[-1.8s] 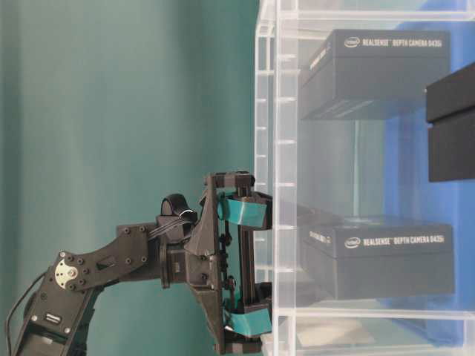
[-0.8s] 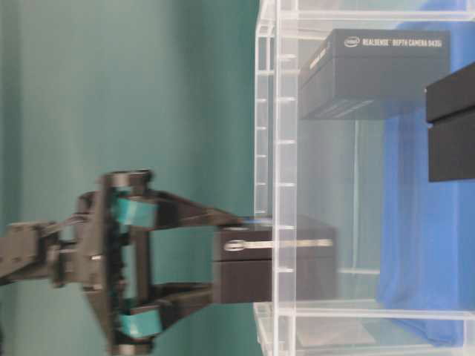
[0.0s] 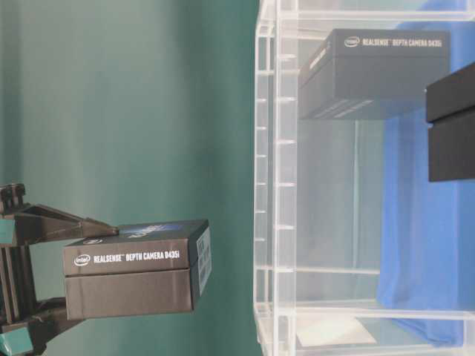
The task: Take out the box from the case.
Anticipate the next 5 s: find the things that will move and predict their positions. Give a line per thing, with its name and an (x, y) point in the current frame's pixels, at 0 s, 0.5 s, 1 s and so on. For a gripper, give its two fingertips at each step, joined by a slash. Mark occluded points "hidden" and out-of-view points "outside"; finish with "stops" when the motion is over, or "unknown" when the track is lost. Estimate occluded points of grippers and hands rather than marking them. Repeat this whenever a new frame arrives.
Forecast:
black RealSense camera box: (137, 268) (137, 269) (137, 270) (137, 270) (137, 270) (116, 299) (110, 331) (122, 347) (231, 351) (348, 353) (424, 354)
robot's left gripper: (117, 291)/(111, 236) (117, 291)/(111, 237) (117, 291)/(112, 237) (116, 291)/(110, 237) (116, 291)/(110, 237) (102, 320)/(96, 254) outside/(45, 303) outside/(32, 328) outside/(135, 350) outside outside

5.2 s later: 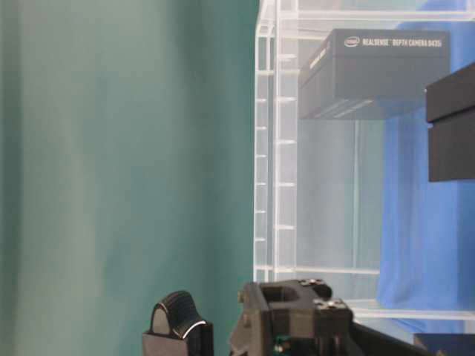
robot's left gripper: outside outside outside outside/(460, 340) outside/(237, 332) outside/(179, 332) outside outside outside outside outside

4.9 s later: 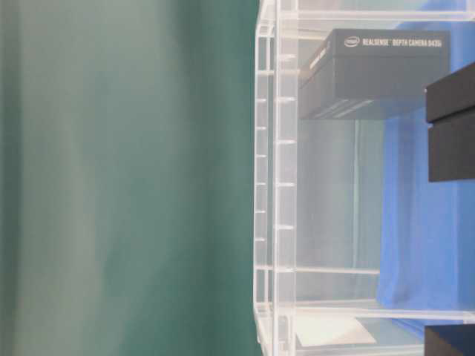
robot's right gripper: outside outside outside (231, 48)/outside (237, 124)/(246, 43) (239, 126)/(246, 45) (239, 126)/(246, 45) (247, 122)/(254, 41) (265, 123)/(273, 41) (293, 128)/(298, 46) (323, 127)/(328, 45)

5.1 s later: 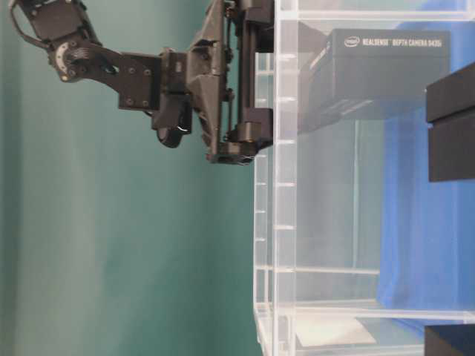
black RealSense camera box: (375, 76) (375, 76) (376, 72) (376, 71) (351, 69) (308, 65) (248, 60) (197, 55) (177, 51) stops
robot's right gripper: (329, 127)/(333, 45) (337, 130)/(342, 48) (336, 119)/(341, 60) (336, 119)/(341, 60) (332, 113)/(335, 53) (257, 106)/(259, 44) (202, 101)/(203, 38) (159, 95)/(158, 32) (146, 92)/(145, 29) stops

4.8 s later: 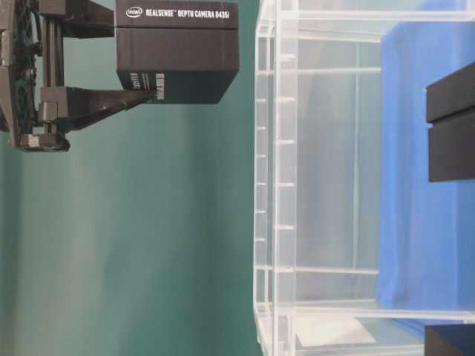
black RealSense camera box: (177, 51) (173, 44) (164, 33) (143, 10) (158, 4) (258, 3) (355, 3) (416, 2) (451, 1) (454, 1) (455, 1)
robot's right gripper: (146, 92)/(144, 29) (144, 93)/(142, 29) (127, 79)/(125, 1) (94, 18)/outside outside (202, 4)/outside outside outside outside outside outside

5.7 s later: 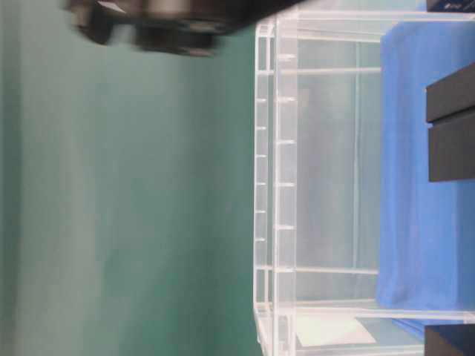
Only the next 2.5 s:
robot's right gripper: outside outside (151, 23)/outside outside outside outside

